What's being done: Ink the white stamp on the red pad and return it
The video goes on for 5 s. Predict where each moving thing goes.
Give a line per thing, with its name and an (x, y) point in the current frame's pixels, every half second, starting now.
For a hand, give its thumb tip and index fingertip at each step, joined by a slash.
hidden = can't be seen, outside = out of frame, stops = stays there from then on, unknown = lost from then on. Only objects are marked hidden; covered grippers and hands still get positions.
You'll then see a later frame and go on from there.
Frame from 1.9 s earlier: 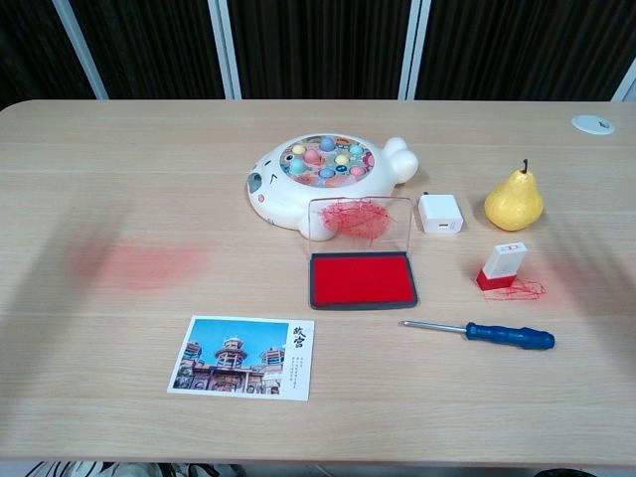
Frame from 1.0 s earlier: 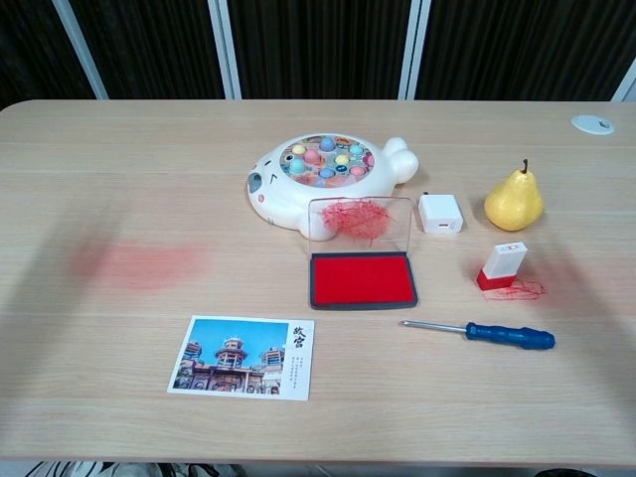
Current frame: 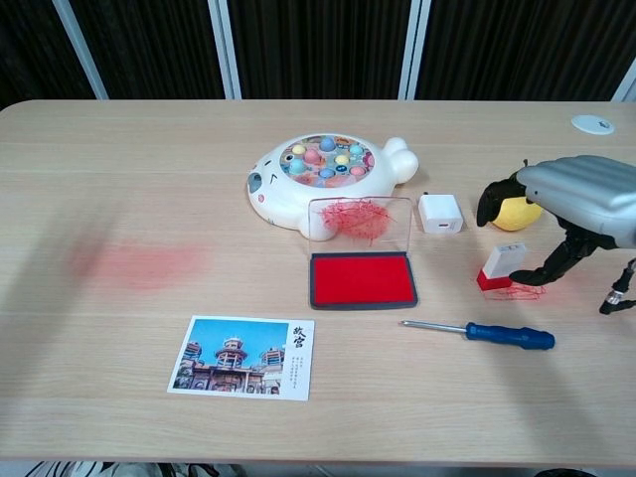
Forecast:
white stamp with red base: (501, 266) (501, 266) (501, 266) (501, 266) (497, 267) (475, 265) (445, 265) (398, 263) (362, 263) (359, 266) (362, 269)
five-fingered robot hand: (511, 276)/(480, 225) (498, 275)/(481, 245) (501, 275)/(487, 251) (503, 272)/(493, 253) (501, 270)/(493, 253) (478, 268)/(470, 250) (448, 268)/(442, 248) (398, 265)/(396, 246) (360, 264)/(360, 246) (357, 269)/(358, 250) (360, 272)/(360, 254)

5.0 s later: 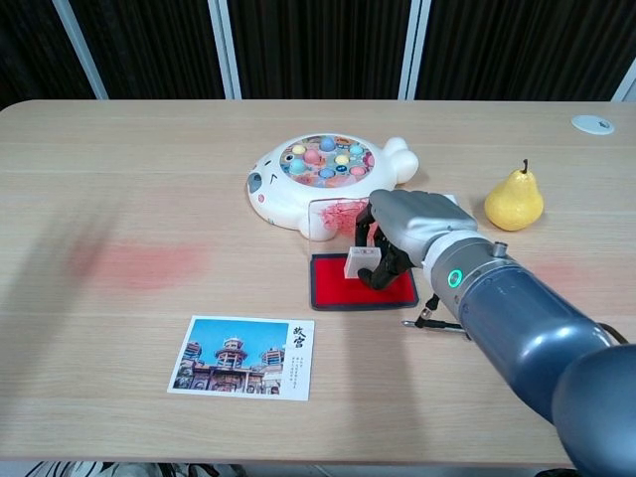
white stamp with red base: (362, 269) (361, 262) (364, 267) (369, 267) (411, 240) (468, 239) (493, 253) (492, 264) (494, 266) stops
five-fingered robot hand: (360, 272)/(360, 254) (359, 264)/(360, 246) (362, 270)/(363, 251) (367, 268)/(368, 250) (410, 243)/(411, 223) (470, 241)/(469, 222) (495, 255)/(494, 236) (493, 265)/(493, 247) (496, 268)/(495, 249) (496, 269)/(495, 250) (501, 271)/(497, 250)

